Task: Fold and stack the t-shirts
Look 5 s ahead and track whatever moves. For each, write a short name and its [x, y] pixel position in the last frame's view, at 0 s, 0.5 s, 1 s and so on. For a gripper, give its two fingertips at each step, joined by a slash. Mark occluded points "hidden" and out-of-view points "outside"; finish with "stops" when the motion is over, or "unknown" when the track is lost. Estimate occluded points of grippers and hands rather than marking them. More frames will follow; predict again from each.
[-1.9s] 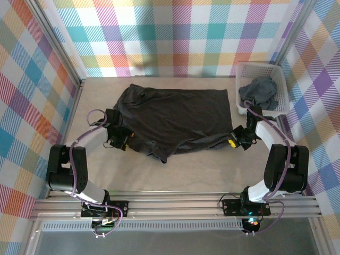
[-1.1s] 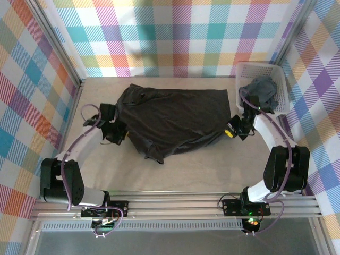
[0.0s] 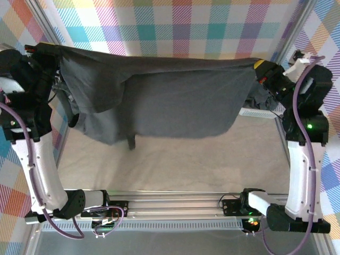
dark gray t-shirt: [154, 96] [155, 74] [155, 70] [155, 78] [156, 87] [159, 102] [162, 117] [164, 123] [157, 124] [152, 125] [152, 125]
robot's left gripper: [52, 46]/[52, 45] [85, 43]/[85, 42] [69, 32]/[69, 31] [66, 36]/[66, 35] [84, 31]/[84, 31] [100, 96]/[100, 95] [110, 149]/[114, 141] [118, 141]/[121, 136] [104, 138]/[107, 133] [100, 163]/[105, 156] [109, 180]/[114, 172]
robot's right gripper: [258, 63]/[258, 63] [237, 55]/[237, 55] [244, 39]/[244, 39] [249, 43]/[250, 43] [241, 30]/[241, 30] [244, 81]/[244, 82] [228, 129]/[234, 135] [216, 125]/[220, 128] [216, 130]/[221, 133] [219, 147]/[222, 151] [215, 148]/[218, 153]

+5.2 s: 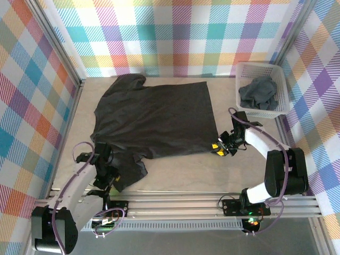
dark gray t-shirt: [152, 125] [152, 124] [152, 123] [151, 123] [151, 124] [150, 124] [152, 120] [152, 115] [152, 113] stops
robot's left gripper: [111, 188]/[116, 181] [119, 180]/[119, 180] [106, 169]/[106, 169] [92, 164]/[92, 164] [93, 166]/[93, 166] [98, 166]/[98, 166] [102, 143]/[102, 143] [102, 119]/[102, 119] [105, 110]/[105, 110] [106, 107]/[106, 107] [104, 107]/[104, 107]
robot's right gripper: [214, 147]/[217, 152] [214, 147]/[218, 151] [216, 148]/[218, 155] [216, 147]/[218, 155] [210, 155]/[213, 162] [213, 154]/[213, 154] [213, 144]/[213, 144] [211, 137]/[211, 137] [212, 129]/[212, 129] [211, 126]/[211, 126] [212, 125]/[212, 125]

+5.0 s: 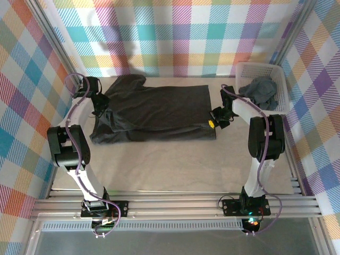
dark gray t-shirt: [152, 112] [152, 112] [152, 112] [152, 112] [152, 112] [152, 111] [156, 110] [165, 120] [166, 123] stops
robot's left gripper: [104, 107]/[104, 107] [106, 107]/[106, 106] [101, 109]/[107, 102] [93, 149]/[97, 141] [96, 145]/[99, 137] [98, 138]/[99, 137] [96, 137]/[97, 137] [107, 151]/[107, 150] [105, 153]/[109, 145] [129, 145]/[134, 138] [134, 136]/[134, 136]
robot's right gripper: [212, 125]/[212, 125] [211, 123]/[211, 123] [212, 112]/[216, 118] [210, 129]/[217, 137] [210, 131]/[215, 138] [212, 135]/[214, 137] [220, 130]/[220, 130] [233, 148]/[233, 148] [229, 140]/[235, 146] [199, 127]/[206, 133] [199, 127]/[206, 132]

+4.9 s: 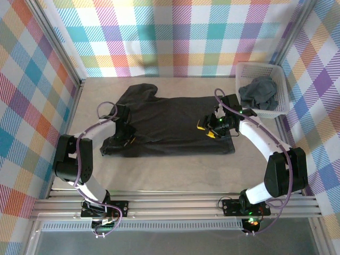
dark gray t-shirt: [167, 124] [167, 124] [167, 124] [167, 124] [166, 124] [165, 124] [165, 124] [163, 135] [161, 141] stops
robot's left gripper: [133, 140]/[133, 140] [147, 122]/[148, 122] [147, 121]/[155, 117] [130, 119]/[130, 119] [130, 121]/[130, 121] [119, 116]/[121, 113] [121, 142]/[122, 142] [115, 158]/[115, 157] [109, 121]/[114, 115] [121, 96]/[127, 92] [129, 96]/[135, 92]
robot's right gripper: [199, 127]/[206, 133] [199, 127]/[207, 132] [200, 129]/[207, 135] [197, 133]/[202, 137] [195, 129]/[200, 133] [205, 133]/[209, 137] [210, 140]/[215, 143] [208, 156]/[214, 160] [205, 127]/[212, 131] [208, 106]/[214, 111] [211, 106]/[218, 111]

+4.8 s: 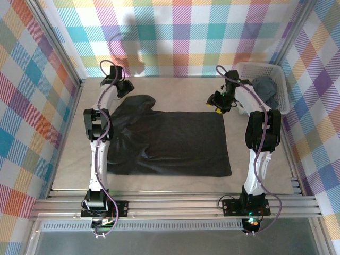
robot's left gripper: [126, 93]/[132, 88] [130, 96]/[135, 93] [139, 100]/[139, 100] [135, 90]/[135, 90] [129, 96]/[136, 93] [129, 99]/[135, 96] [127, 95]/[134, 91] [128, 98]/[135, 95] [131, 101]/[138, 99] [132, 102]/[132, 102] [125, 89]/[125, 89]
robot's right gripper: [209, 106]/[215, 110] [216, 107]/[223, 111] [219, 107]/[226, 110] [218, 107]/[225, 111] [213, 112]/[220, 116] [216, 112]/[221, 115] [220, 115]/[220, 116] [219, 117]/[219, 117] [218, 117]/[218, 117] [217, 116]/[217, 117] [218, 111]/[218, 111]

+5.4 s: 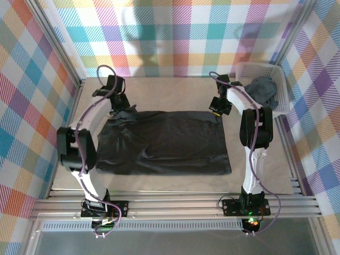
dark gray t-shirt: [162, 143] [162, 150] [162, 153] [162, 154] [162, 154] [162, 154] [162, 154] [162, 155] [162, 152] [161, 146] [160, 141]
robot's left gripper: [120, 107]/[120, 106] [107, 132]/[107, 132] [104, 147]/[104, 147] [104, 153]/[104, 153] [102, 159]/[103, 157] [96, 142]/[102, 135] [99, 137]/[104, 130] [101, 133]/[106, 129] [101, 132]/[101, 132] [98, 124]/[98, 124] [98, 119]/[105, 113]
robot's right gripper: [216, 113]/[217, 113] [223, 123]/[223, 123] [226, 140]/[226, 140] [225, 142]/[226, 142] [225, 146]/[229, 148] [225, 139]/[229, 141] [224, 156]/[225, 157] [219, 137]/[221, 138] [220, 136]/[221, 137] [218, 125]/[219, 125] [211, 112]/[218, 116]

